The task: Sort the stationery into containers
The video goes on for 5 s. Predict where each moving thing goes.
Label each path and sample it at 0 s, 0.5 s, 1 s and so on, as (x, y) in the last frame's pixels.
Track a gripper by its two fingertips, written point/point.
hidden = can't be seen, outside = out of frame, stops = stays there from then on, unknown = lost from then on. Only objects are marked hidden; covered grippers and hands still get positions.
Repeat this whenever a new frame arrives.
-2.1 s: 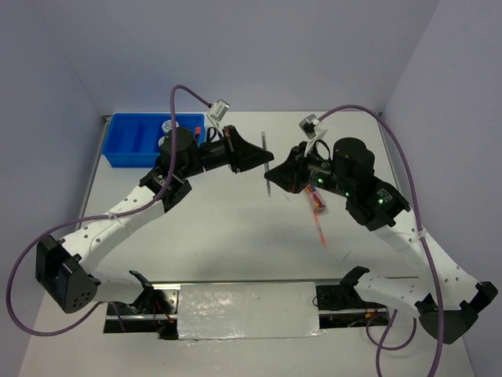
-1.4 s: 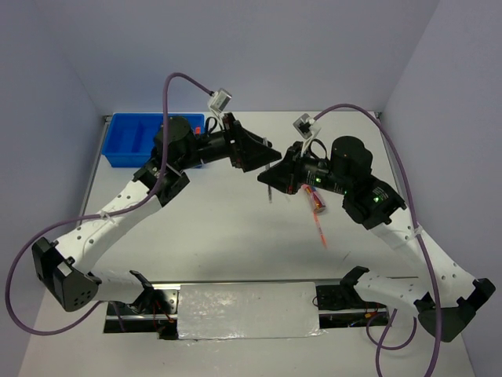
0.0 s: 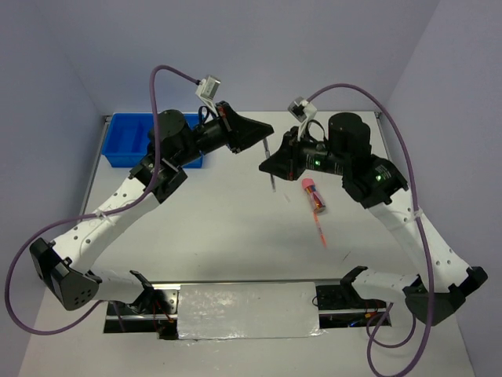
dark blue pen: (268, 159) (267, 159) (274, 159) (272, 157) (190, 133) (148, 132) hidden hidden (143, 139) hidden hidden
robot's left gripper: (274, 131)/(274, 131) (268, 128)/(270, 128) (267, 144)/(276, 147) (277, 149)/(277, 149) (195, 113)/(195, 113) (138, 123)/(138, 123) (136, 116)/(139, 116) (128, 125)/(151, 120) (133, 131)/(159, 121) (167, 174)/(192, 168) (172, 172)/(196, 168)
robot's right gripper: (260, 163)/(262, 162) (259, 164)/(261, 163) (265, 164)/(266, 163) (262, 163)/(263, 162) (273, 177)/(294, 168) (288, 199)/(309, 188) (282, 204)/(301, 195) (281, 205)/(302, 197) (300, 226)/(322, 228) (307, 234)/(331, 239) (309, 233)/(322, 234)

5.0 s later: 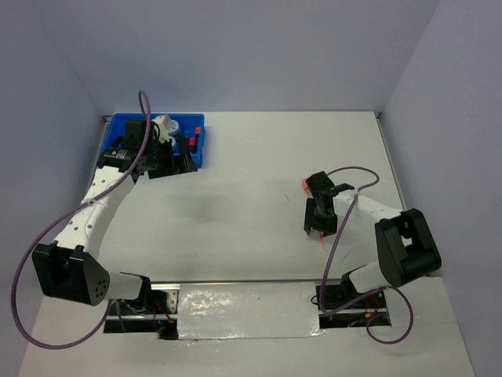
orange pen: (320, 232) (304, 227) (310, 199) (317, 202) (316, 208) (313, 210) (311, 210) (307, 212) stops
clear pen cap: (286, 197) (286, 197) (286, 197) (286, 197) (286, 197) (286, 198) (286, 199) (276, 202) (254, 210) (248, 210) (247, 210)
robot's left gripper: (172, 172)/(196, 168) (175, 171)/(198, 166) (228, 192)/(251, 183) (273, 194)/(290, 184) (280, 197)/(293, 190) (282, 199)/(290, 195) (282, 199)/(284, 198) (272, 206)/(274, 205) (247, 216)/(249, 215) (241, 215)/(247, 215) (238, 215)/(245, 215)
robot's right gripper: (308, 233)/(323, 235) (300, 233)/(302, 232) (299, 200)/(301, 201) (319, 207)/(321, 208) (317, 214)/(318, 214) (312, 215)/(314, 215) (310, 214)/(312, 214) (306, 216)/(308, 216) stops

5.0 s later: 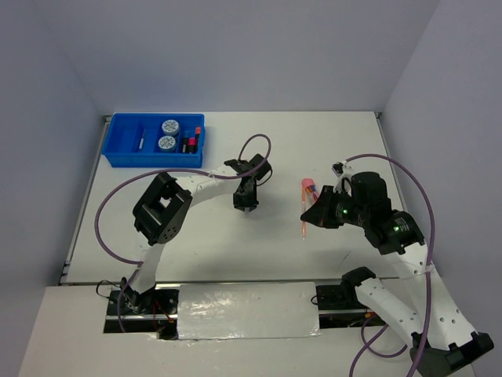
orange pen: (304, 213) (301, 211) (288, 217) (272, 211) (270, 201) (270, 197) (269, 192) (268, 182) (272, 172) stops
clear pen cap: (247, 210) (246, 210) (253, 177) (265, 158) (267, 159) (267, 164) (267, 163) (264, 156) (265, 147) (269, 143) (271, 142)
robot's left gripper: (238, 215)/(245, 215) (241, 214)/(241, 214) (253, 176)/(253, 176) (265, 156)/(265, 156) (267, 157)/(267, 157) (267, 161)/(267, 161) (267, 164)/(267, 164) (265, 157)/(265, 157) (266, 154)/(266, 154) (275, 167)/(277, 168) (280, 169)/(280, 170)
robot's right gripper: (303, 216)/(304, 216) (300, 215)/(302, 215) (287, 222)/(288, 222) (270, 217)/(270, 217) (269, 206)/(270, 206) (269, 203)/(270, 203) (270, 202)/(271, 201) (269, 186)/(270, 185) (272, 183)/(273, 182) (274, 176)/(275, 176) (265, 183)/(268, 178)

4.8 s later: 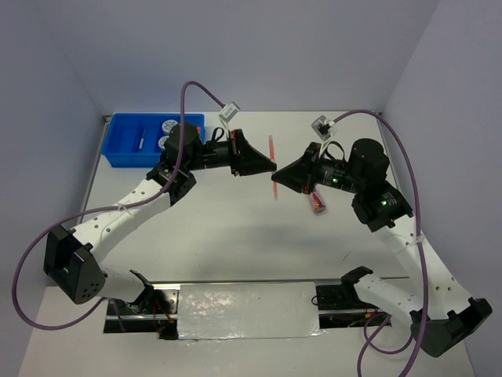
orange pen: (273, 168) (276, 170) (275, 171) (274, 168) (271, 161) (273, 157) (274, 158) (274, 164) (199, 145) hidden (142, 136)
clear pen cap: (271, 141) (273, 144) (272, 145) (271, 141) (267, 134) (269, 130) (273, 130) (277, 137) hidden hidden hidden
robot's left gripper: (277, 166)/(277, 166) (279, 168)/(279, 170) (272, 136)/(279, 143) (276, 139)/(277, 140) (274, 131)/(274, 131) (276, 125)/(276, 125) (283, 127)/(285, 128) (289, 153)/(291, 154) (185, 125)/(188, 125) (153, 112)/(156, 112) (137, 115)/(140, 115)
robot's right gripper: (271, 176)/(273, 174) (265, 183)/(265, 182) (264, 185)/(265, 184) (264, 186)/(265, 185) (261, 172)/(262, 171) (261, 163)/(262, 162) (264, 173)/(265, 172) (264, 174)/(265, 172) (276, 182)/(295, 172) (287, 208)/(304, 197) (280, 209)/(297, 202)

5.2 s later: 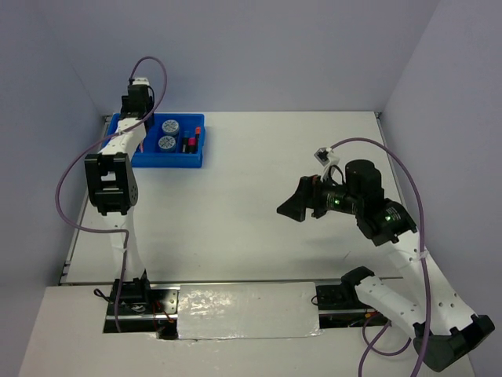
clear tube with pink lid: hidden (314, 196) (314, 196) (310, 194) (280, 173) (264, 161) (264, 160) hidden hidden (124, 137) (124, 137)
robot's left gripper: (129, 119)/(144, 119) (131, 123)/(155, 116) (160, 173)/(184, 166) (167, 176)/(191, 168) (251, 162)/(265, 157) (273, 161)/(279, 159) (236, 128)/(246, 127) (137, 112)/(151, 113) (112, 116)/(125, 117) (94, 122)/(118, 118) (78, 113)/(110, 104)
robot's right gripper: (278, 208)/(295, 202) (281, 193)/(304, 191) (305, 189)/(330, 190) (301, 207)/(315, 207) (262, 185)/(267, 184) (255, 177)/(257, 176) (259, 177)/(266, 176) (278, 199)/(291, 201) (275, 216)/(288, 217) (267, 212)/(280, 213) (283, 187)/(305, 183)

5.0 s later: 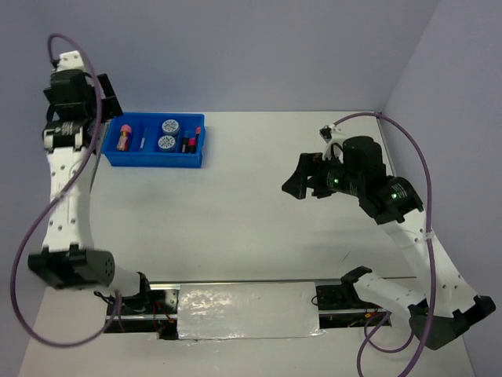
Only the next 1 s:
robot's left gripper: (78, 113)/(110, 104) (108, 184)/(139, 175) (100, 228)/(131, 219)
robot's right gripper: (283, 187)/(305, 183) (330, 183)/(360, 179) (366, 202)/(399, 201)

